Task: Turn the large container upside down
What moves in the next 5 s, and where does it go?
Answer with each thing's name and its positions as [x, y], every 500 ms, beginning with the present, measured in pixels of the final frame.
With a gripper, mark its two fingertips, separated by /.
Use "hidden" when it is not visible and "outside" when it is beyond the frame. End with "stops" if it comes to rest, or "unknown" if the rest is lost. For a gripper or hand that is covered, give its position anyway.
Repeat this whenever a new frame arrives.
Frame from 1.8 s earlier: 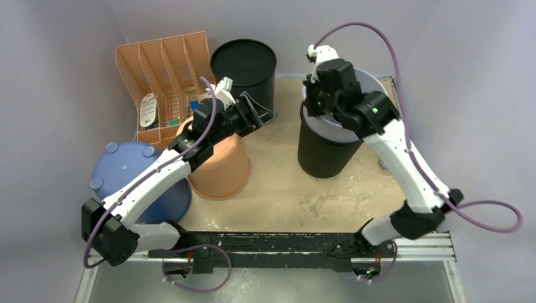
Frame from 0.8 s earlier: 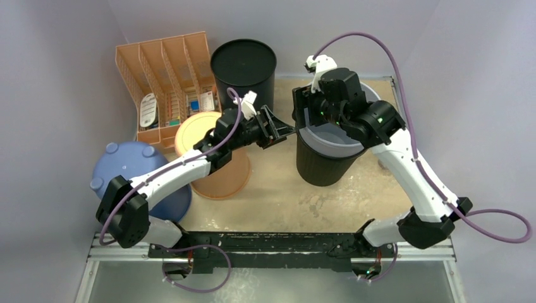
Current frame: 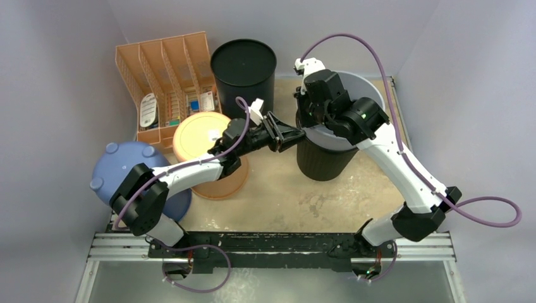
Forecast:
large grey bucket: [336, 121] [336, 121] [339, 123] [341, 125] [345, 119] [348, 120] [348, 121] [348, 122] [348, 123] [344, 121] [336, 120]
robot's left gripper: [301, 137]/[304, 131] [302, 134]/[303, 131] [302, 131]/[302, 130] [303, 128]/[304, 127] [304, 122]/[305, 121] [307, 125]/[307, 124] [307, 125]/[308, 124] [306, 130]/[306, 129] [306, 120]/[307, 120] [297, 128]/[299, 127] [265, 139]/[278, 135]
robot's right gripper: [299, 113]/[300, 113] [299, 112]/[300, 112] [298, 121]/[309, 118] [308, 117]/[309, 117] [312, 107]/[313, 106] [314, 109]/[315, 108] [315, 110]/[317, 109] [312, 118]/[313, 117] [316, 105]/[317, 105] [309, 114]/[311, 114] [297, 90]/[326, 85]

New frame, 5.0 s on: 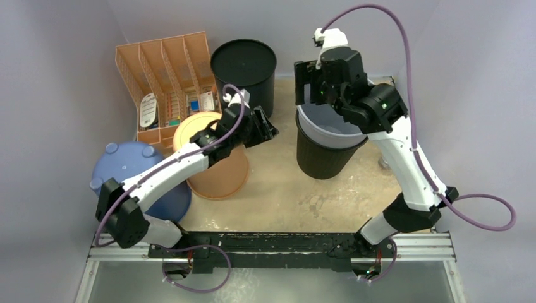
large grey bucket: [335, 120] [335, 117] [331, 117] [325, 116] [314, 115] [307, 115] [299, 116] [297, 116] stops
black ribbed bucket: [329, 137] [329, 137] [325, 137] [321, 136] [311, 136] [305, 136] [297, 136] stops
robot's left gripper: [264, 136]/[277, 131] [276, 81]/[295, 84] [316, 100]/[334, 111] [325, 109]/[342, 125] [330, 116]/[348, 134] [332, 122]/[348, 139] [335, 131]/[338, 133] [333, 130]/[335, 132] [333, 129]/[335, 131] [336, 127]/[338, 129] [336, 125]/[339, 127]
robot's right gripper: [299, 87]/[329, 83] [388, 74]/[417, 85] [367, 94]/[389, 105] [351, 93]/[366, 103] [340, 100]/[353, 110] [362, 85]/[383, 98] [359, 124]/[370, 137] [349, 122]/[356, 129] [334, 126]/[341, 130] stops

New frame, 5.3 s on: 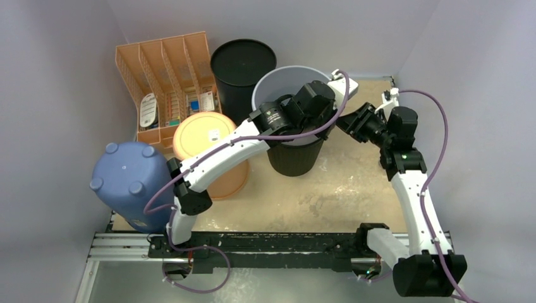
large grey bucket: [292, 114] [293, 106] [295, 101] [304, 108] [312, 115] [315, 119] [306, 118] [297, 122] [296, 123] [303, 123] [309, 124]
black ribbed bucket: [294, 134] [303, 123] [313, 115] [324, 118] [335, 124] [336, 127] [323, 121] [314, 120] [316, 118] [326, 119] [337, 120]
robot's left gripper: [334, 124]/[336, 126] [325, 100]/[327, 101] [305, 81]/[308, 81] [310, 91]/[312, 91] [318, 113]/[320, 114] [329, 133]/[331, 135] [325, 122]/[328, 123] [305, 112]/[308, 111] [307, 106]/[309, 105] [312, 101]/[314, 100] [315, 102]/[316, 100]
robot's right gripper: [334, 121]/[340, 125] [342, 102]/[357, 110] [349, 102]/[364, 108] [345, 94]/[356, 96] [349, 89]/[360, 90] [349, 100]/[360, 99] [349, 111]/[362, 111] [348, 123]/[359, 123] [345, 118]/[355, 118] [342, 113]/[347, 112] [329, 113]/[334, 111]

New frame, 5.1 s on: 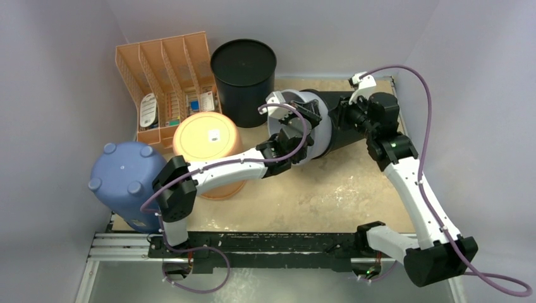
large grey bucket: [310, 124] [308, 115] [301, 103] [294, 90] [297, 77] [334, 120] [367, 156] [376, 163] [372, 159] [371, 154] [366, 153]
black ribbed bucket: [338, 121] [344, 115] [358, 107] [371, 100] [369, 92] [365, 82] [363, 76] stops
robot's left gripper: [315, 101]/[316, 100] [318, 99]/[320, 98] [307, 94]/[309, 93] [303, 74]/[306, 73] [300, 59]/[303, 59] [333, 98]/[335, 99] [361, 131]/[362, 131] [351, 131]/[350, 129] [341, 133]/[340, 131] [338, 135]/[337, 134] [336, 134]/[337, 131]
robot's right gripper: [329, 112]/[334, 111] [334, 108]/[338, 108] [341, 102]/[344, 103] [343, 119]/[350, 120] [345, 98]/[362, 99] [395, 89]/[420, 96] [398, 76]/[425, 83] [394, 84]/[421, 90] [382, 92]/[407, 96] [376, 99]/[401, 102] [372, 104]/[398, 107]

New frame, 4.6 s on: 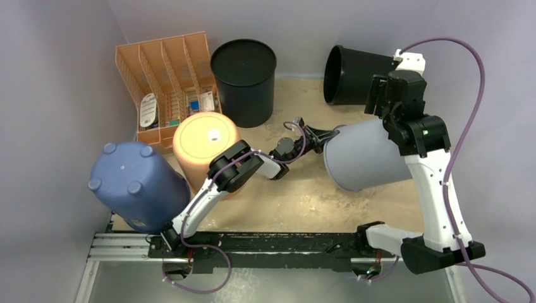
large grey bucket: [371, 154] [365, 153] [360, 152] [360, 151] [347, 148] [300, 135] [286, 131] stops
black ribbed bucket: [363, 76] [363, 76] [363, 76] [363, 76] [363, 76] [363, 76] [363, 76] [363, 77] [364, 79] [364, 80] [371, 97]
robot's left gripper: [339, 135]/[339, 133] [333, 135]/[334, 131] [318, 147]/[327, 141] [306, 122]/[320, 120] [292, 65]/[309, 66] [285, 65]/[301, 68] [290, 72]/[306, 76] [316, 102]/[330, 109] [314, 106]/[328, 114] stops
robot's right gripper: [376, 100]/[402, 104] [371, 104]/[397, 107] [369, 104]/[397, 109] [400, 116]/[426, 130] [374, 125]/[395, 134] [309, 113]/[325, 118] [338, 72]/[363, 79] [344, 72]/[369, 75] [340, 67]/[365, 69] [343, 89]/[367, 90] [372, 101]/[398, 109]

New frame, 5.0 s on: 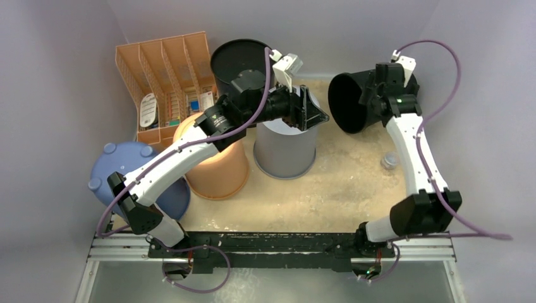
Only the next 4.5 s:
black ribbed bucket: [371, 99] [378, 105] [382, 110] [386, 114] [387, 115] [377, 107] [355, 88] [337, 76] [341, 91] [359, 101]
robot's left gripper: [315, 108]/[328, 116] [307, 105]/[321, 112] [296, 103]/[312, 109] [293, 104]/[309, 110] [296, 106]/[311, 112] [291, 108]/[307, 113] [289, 111]/[305, 116] [291, 110]/[307, 115] [294, 113]/[310, 118] [295, 114]/[311, 118]
robot's right gripper: [372, 99]/[399, 108] [342, 86]/[359, 102] [351, 99]/[350, 120] [374, 98]/[366, 120] [381, 106]/[378, 112] [373, 102]/[372, 102] [339, 91]/[339, 91] [332, 113]/[332, 114] [332, 131]/[333, 133] [337, 133]/[340, 146]

